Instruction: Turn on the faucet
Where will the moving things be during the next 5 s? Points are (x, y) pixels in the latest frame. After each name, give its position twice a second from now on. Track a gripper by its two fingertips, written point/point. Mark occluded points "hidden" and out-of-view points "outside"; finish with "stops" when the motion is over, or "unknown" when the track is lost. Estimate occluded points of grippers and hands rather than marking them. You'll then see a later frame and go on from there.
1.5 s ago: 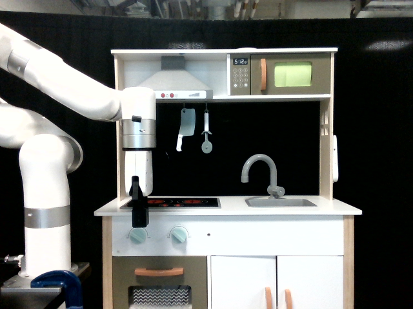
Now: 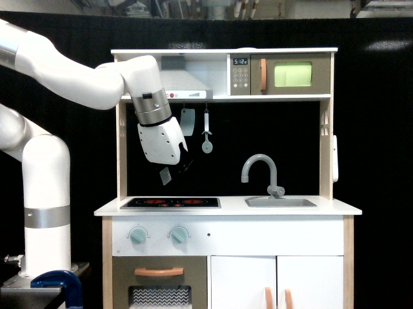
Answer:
gray toy faucet: (263, 174) (263, 174) (263, 174) (263, 174) (263, 174) (263, 174) (265, 174) (269, 174) (277, 175) (282, 175) (282, 175)
gripper: (164, 178)/(190, 181) (176, 170)/(206, 173) (181, 171)/(210, 173) (189, 172)/(217, 174) (198, 172)/(225, 174) (209, 176)/(236, 178) (217, 178)/(243, 180) (224, 179)/(251, 181) (237, 179)/(265, 181) (246, 182)/(274, 183) (246, 181)/(274, 182)

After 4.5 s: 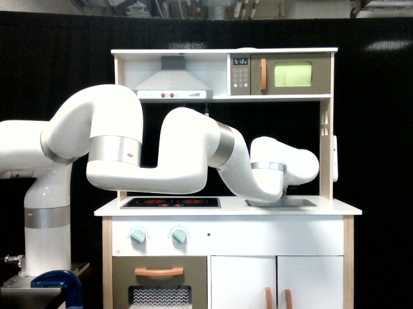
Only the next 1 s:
gripper: (246, 182)/(274, 183) (246, 181)/(274, 182) (233, 171)/(262, 173)

